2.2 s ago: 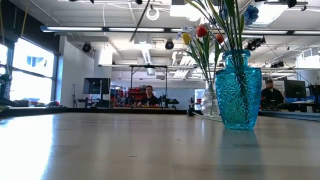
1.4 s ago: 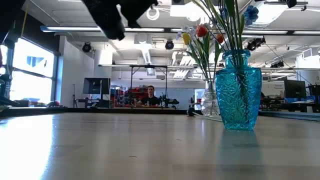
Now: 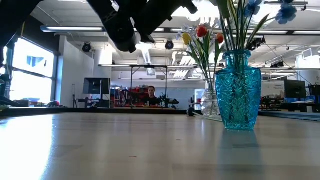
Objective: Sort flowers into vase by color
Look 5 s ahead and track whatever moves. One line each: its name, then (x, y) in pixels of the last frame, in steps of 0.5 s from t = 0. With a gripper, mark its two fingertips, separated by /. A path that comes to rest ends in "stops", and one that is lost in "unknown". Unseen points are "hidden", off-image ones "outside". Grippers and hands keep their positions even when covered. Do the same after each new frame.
yellow tulip: (2, 108) (2, 108) (2, 108) (2, 108) (2, 108) (2, 108) (2, 108) (2, 108) (2, 108) (6, 109) (57, 89)
long-stemmed flower with green leaves: (228, 24) (229, 31) (228, 34) stops
robot's left gripper: outside outside outside outside outside (177, 34)/(171, 24) (76, 78)/(79, 74) (6, 81)/(13, 82) outside outside (10, 117)/(10, 117)

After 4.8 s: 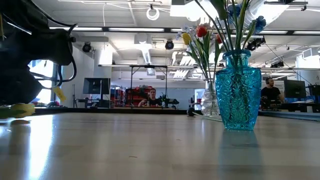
yellow tulip: (12, 111) (125, 56) (142, 26) (161, 28) (179, 40) (191, 49) (195, 55) (196, 56) (199, 55) (201, 55) (204, 54)
dark purple tulip: (201, 115) (201, 115) (201, 115) (201, 115) (201, 115) (201, 115) (201, 115) (201, 115) (201, 115) (198, 115) (194, 115)
robot's left gripper: outside (129, 67)/(129, 67) (148, 21)/(148, 21) (169, 29)/(169, 29) (186, 47)/(186, 47) (194, 55)/(196, 54) (186, 63)/(190, 61) (166, 81)/(173, 76) (190, 101)/(199, 95) (198, 113)/(207, 110) (188, 117)/(195, 117)

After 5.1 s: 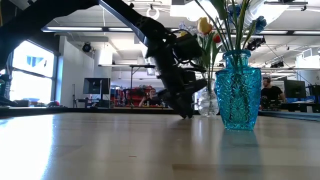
dark purple tulip: (193, 114) (179, 99) (159, 52) (150, 15) (150, 3) (150, 6) hidden hidden hidden (213, 24) (216, 29)
robot's left gripper: (184, 118)/(188, 118) (168, 106)/(168, 106) (151, 63)/(151, 63) outside outside outside (163, 2)/outside (158, 12)/(159, 7) (158, 12)/(160, 7) (158, 12)/(160, 7) (159, 10)/(160, 4)

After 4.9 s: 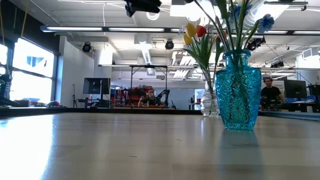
dark purple tulip: (215, 28) (218, 34) stops
robot's left gripper: (159, 11)/(160, 6) outside outside outside outside (134, 2)/(134, 2) outside (95, 10)/(95, 10) (74, 34)/(74, 34) (81, 44)/(81, 44) (81, 45)/(81, 44)
robot's right gripper: outside outside outside outside (266, 0)/(266, 0) (250, 30)/(250, 30) (250, 49)/(250, 49) stops

